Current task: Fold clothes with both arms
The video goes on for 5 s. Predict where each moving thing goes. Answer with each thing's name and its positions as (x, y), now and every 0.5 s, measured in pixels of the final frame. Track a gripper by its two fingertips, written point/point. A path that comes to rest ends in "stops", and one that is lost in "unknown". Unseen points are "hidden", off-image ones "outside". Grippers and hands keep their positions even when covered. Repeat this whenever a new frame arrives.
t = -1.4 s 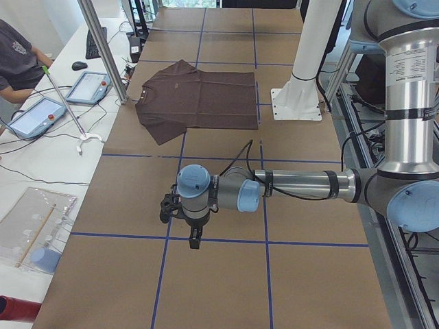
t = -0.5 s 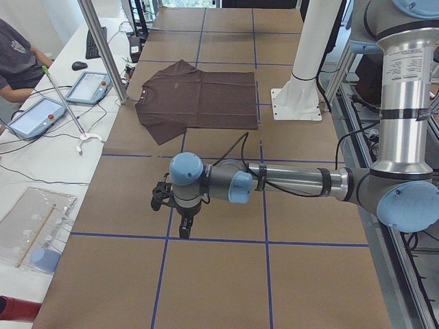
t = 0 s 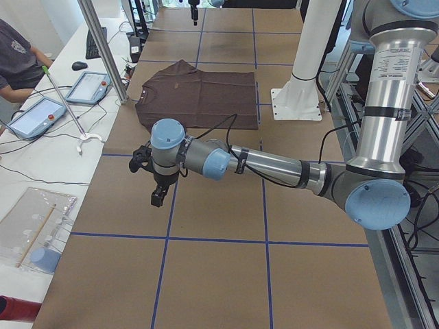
robot's left gripper: (160, 204)/(171, 184) (154, 200)/(167, 180) stops
robot's right gripper: (196, 25)/(194, 20) (184, 45)/(184, 39) (182, 60)/(182, 53) (183, 63)/(182, 56) (183, 64)/(183, 57) (182, 65)/(182, 59) (182, 64)/(182, 61) (181, 63)/(181, 63) (178, 65)/(178, 65) (174, 75)/(174, 75) (172, 81)/(172, 81)

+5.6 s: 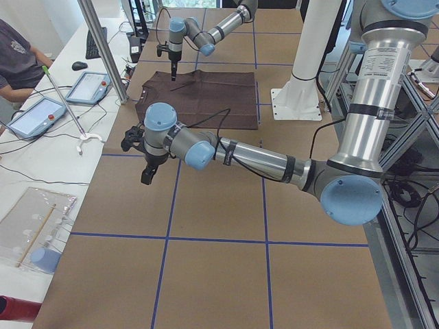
robot's left gripper: (149, 180)/(160, 161) (161, 145)/(166, 129) (162, 135)/(164, 121) (158, 141)/(159, 128) (157, 146)/(158, 133) (158, 147)/(160, 135) (158, 147)/(160, 137) (158, 146)/(159, 139) (159, 140)/(159, 140) (158, 127)/(158, 127) (167, 108)/(167, 107)
robot's right gripper: (174, 80)/(175, 74) (188, 59)/(190, 52) (194, 53)/(196, 46) stops

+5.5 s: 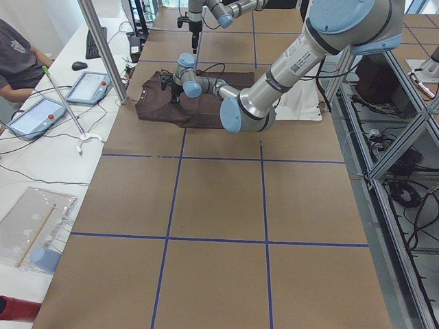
robot's left gripper: (173, 103)/(173, 103) (175, 101)/(174, 100) (174, 100)/(174, 99) (178, 96)/(177, 87) (189, 100)/(189, 87) (202, 109)/(204, 95) (204, 107)/(206, 93) stops
robot's right gripper: (195, 54)/(197, 48) (195, 55)/(197, 48) (195, 55)/(197, 48) (196, 55)/(198, 49) (207, 62)/(209, 56) (233, 67)/(236, 61) (247, 69)/(248, 64) (248, 75)/(250, 69) (249, 77)/(251, 70) stops

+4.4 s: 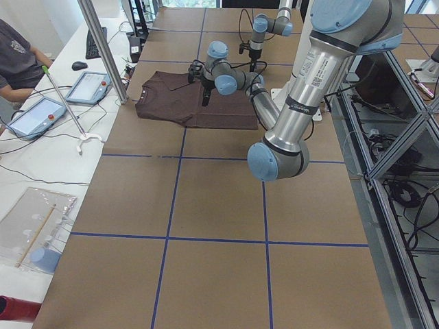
robot's left gripper: (204, 106)/(206, 92) (203, 106)/(206, 92) (203, 105)/(206, 91) (206, 108)/(208, 94) (238, 119)/(235, 106) (254, 127)/(249, 115) (255, 132)/(250, 121) (255, 131)/(250, 122) (255, 132)/(251, 123) (255, 130)/(252, 126) (254, 129)/(253, 127)

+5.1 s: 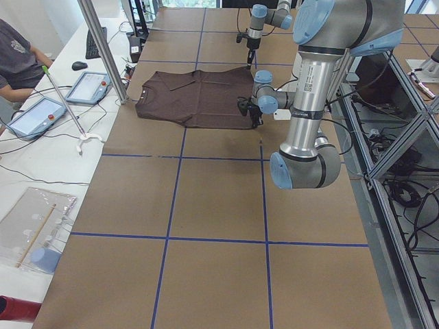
dark brown T-shirt: (198, 98) (204, 98) (210, 99) (214, 99) (214, 99) (214, 99) (207, 99) (204, 99) (201, 99) stops
robot's left gripper: (254, 128)/(253, 127) (255, 123)/(255, 123) (265, 115)/(265, 114) (278, 114)/(278, 113) (278, 107)/(278, 107) (255, 104)/(255, 104) (225, 109)/(225, 108) (200, 112)/(200, 112) (187, 117)/(187, 117) (183, 117)/(183, 117) (182, 116)/(182, 115)
robot's right gripper: (249, 70)/(249, 69) (249, 69)/(249, 69) (258, 66)/(258, 65) (274, 55)/(274, 55) (271, 56)/(271, 55) (243, 59)/(243, 59) (216, 54)/(216, 54) (202, 56)/(202, 56) (193, 59)/(193, 59) (188, 63)/(189, 63) (188, 65)/(188, 65)

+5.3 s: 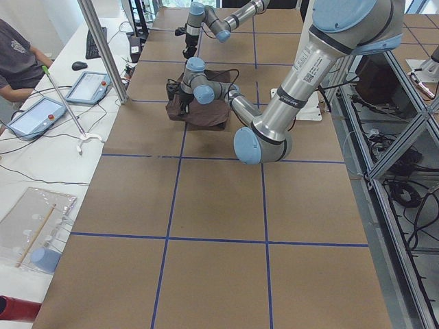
dark brown T-shirt: (200, 100) (200, 101) (200, 101) (200, 101) (200, 101) (205, 99) (213, 96) (221, 93) (227, 91) (231, 90) (236, 89)
robot's left gripper: (181, 115)/(181, 115) (181, 116)/(180, 113) (183, 117)/(181, 104) (184, 113)/(182, 99) (185, 112)/(182, 99) (185, 113)/(182, 99) (185, 113)/(182, 99) (185, 112)/(183, 99) (186, 111)/(184, 98) (206, 116)/(202, 103) (231, 119)/(226, 108)
robot's right gripper: (188, 65)/(188, 65) (188, 66)/(189, 65) (192, 67)/(197, 64) (214, 70)/(218, 66) (223, 74)/(227, 69) (227, 75)/(228, 73) (230, 72)/(230, 72) (250, 72)/(250, 72) (276, 69)/(276, 69) (263, 66)/(264, 63) (240, 56)/(243, 53)

